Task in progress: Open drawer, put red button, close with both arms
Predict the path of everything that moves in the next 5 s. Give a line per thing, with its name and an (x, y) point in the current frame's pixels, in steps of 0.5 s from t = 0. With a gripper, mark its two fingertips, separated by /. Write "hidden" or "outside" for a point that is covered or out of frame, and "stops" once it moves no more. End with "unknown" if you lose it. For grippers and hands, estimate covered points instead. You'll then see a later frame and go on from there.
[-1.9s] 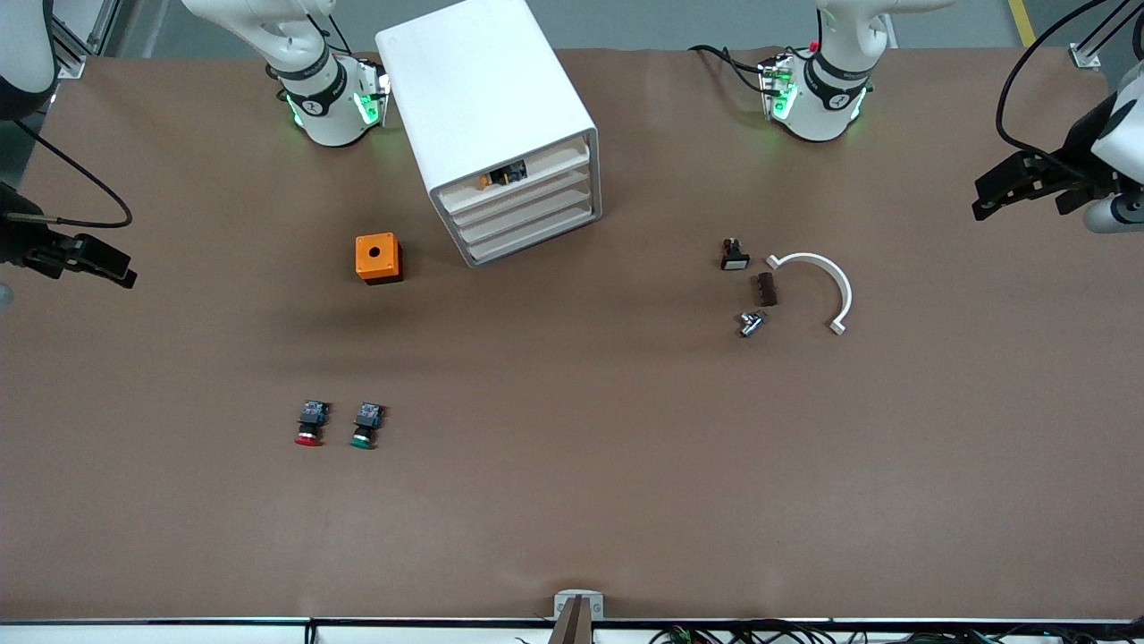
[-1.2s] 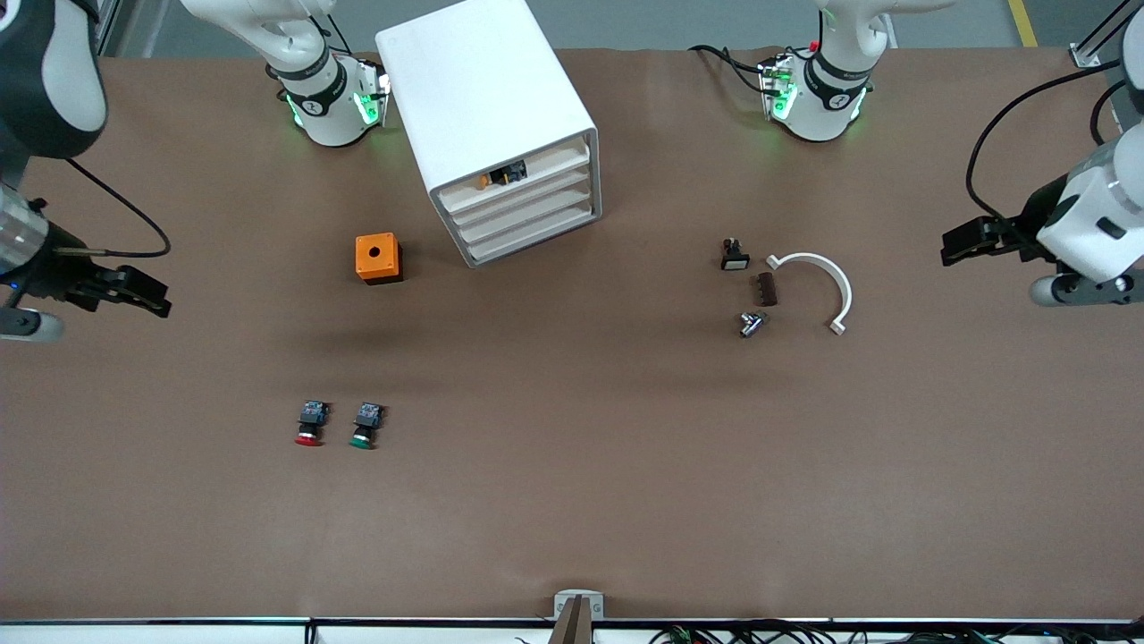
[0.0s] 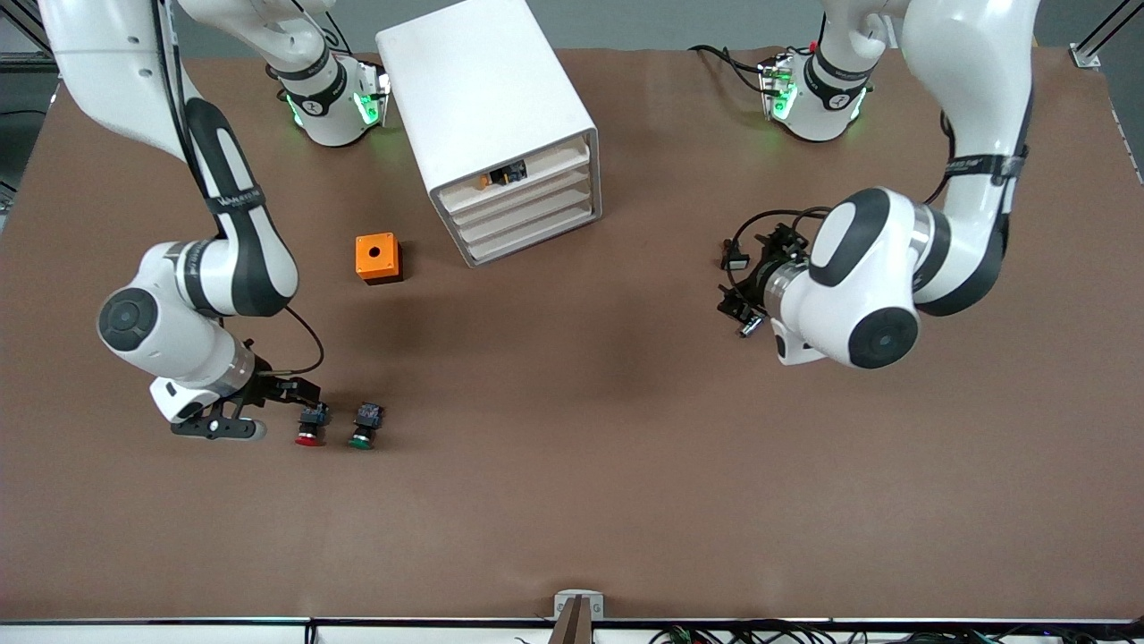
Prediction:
red push button: (311, 424) (311, 424) (311, 424) (311, 424) (299, 417) (295, 393) (331, 367) (372, 341) (441, 315) (508, 286) (542, 268)
white drawer: (499, 154) (499, 154) (499, 154) (499, 154) (499, 154) (502, 162) (517, 193) (534, 227) stops
robot's left gripper: (723, 286)/(756, 240) (656, 251)/(667, 210) (608, 231)/(610, 204) (563, 214)/(560, 191) (546, 195)/(542, 177) (546, 200)/(545, 195) (577, 255)/(577, 250) (587, 285)/(588, 266) (630, 335)/(631, 289) (688, 365)/(694, 311) (714, 378)/(728, 324)
robot's right gripper: (264, 402)/(312, 404) (285, 414)/(331, 416) (297, 414)/(329, 415) (303, 414)/(323, 415) (291, 404)/(312, 406) (288, 377)/(309, 382) (317, 352)/(338, 364) (375, 322)/(392, 340) (449, 296)/(462, 316) (518, 271)/(527, 291) (549, 253)/(556, 272)

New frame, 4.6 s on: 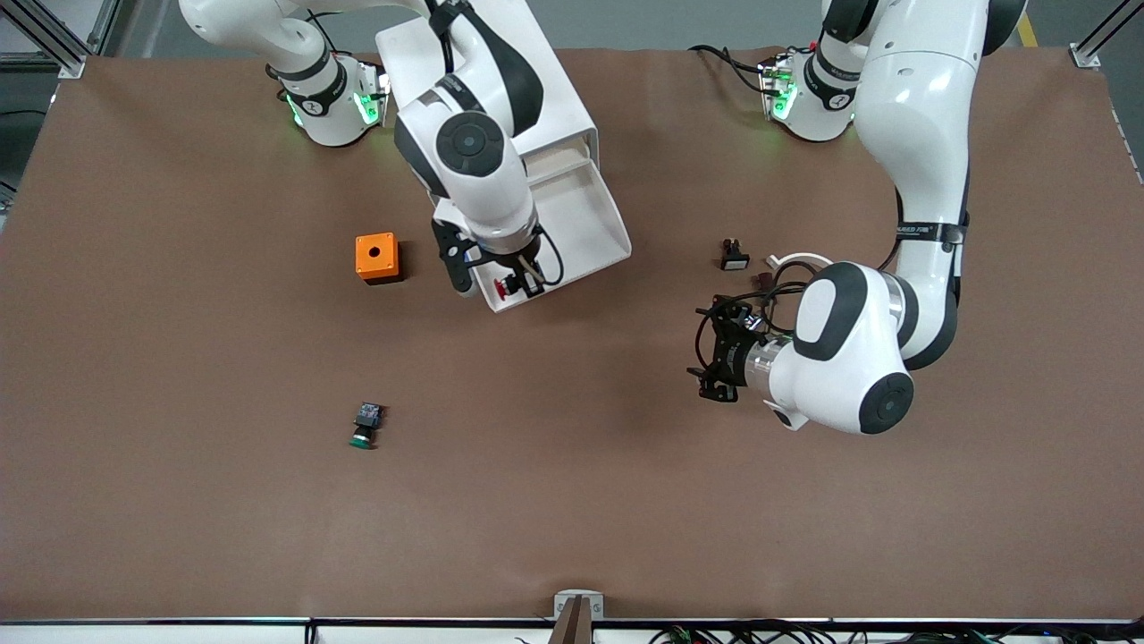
red push button: (518, 281) (542, 269) (543, 270) (543, 270) (543, 270) (543, 270) (543, 270) (543, 270) (543, 270) hidden hidden
white drawer: (534, 227) (534, 227) (534, 227) (534, 227) (534, 227) (534, 227) (534, 227) (534, 227) (534, 227) (519, 196) (504, 166)
robot's left gripper: (693, 368)/(701, 314) (718, 378)/(734, 324) (708, 368)/(738, 320) (696, 363)/(745, 338) (691, 350)/(746, 333) (635, 347)/(689, 336) (581, 327)/(633, 316) (560, 324)/(610, 311) (549, 302)/(598, 289) (529, 264)/(577, 255) (508, 231)/(556, 224)
robot's right gripper: (527, 267)/(535, 287) (549, 253)/(556, 272) (544, 247)/(554, 281) (473, 256)/(496, 304) (343, 282)/(383, 323) (184, 297)/(239, 320) (79, 294)/(146, 303) (18, 286)/(95, 288) (1, 283)/(80, 283) (9, 283)/(89, 281) (12, 280)/(91, 279)

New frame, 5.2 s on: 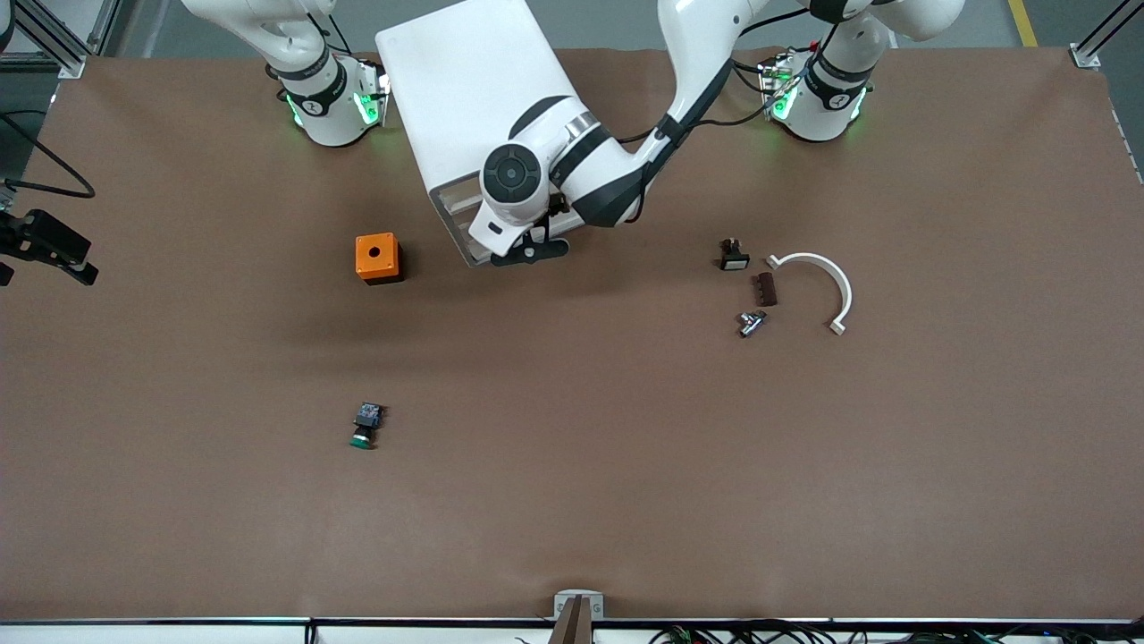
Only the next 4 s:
robot's left gripper: (500, 218)/(547, 210) (500, 218)/(547, 211) (566, 306)/(618, 290) (697, 366)/(751, 339) (822, 354)/(882, 328) (898, 315)/(966, 295) (928, 278)/(1001, 265) (960, 246)/(1035, 237) (949, 215)/(1024, 208)
robot's right gripper: (12, 279)/(91, 279) (11, 278)/(91, 277) (10, 274)/(89, 274) (14, 272)/(91, 274) (12, 271)/(91, 272) (21, 265)/(96, 269) (26, 260)/(101, 264) (32, 258)/(106, 262) (36, 259)/(109, 263)

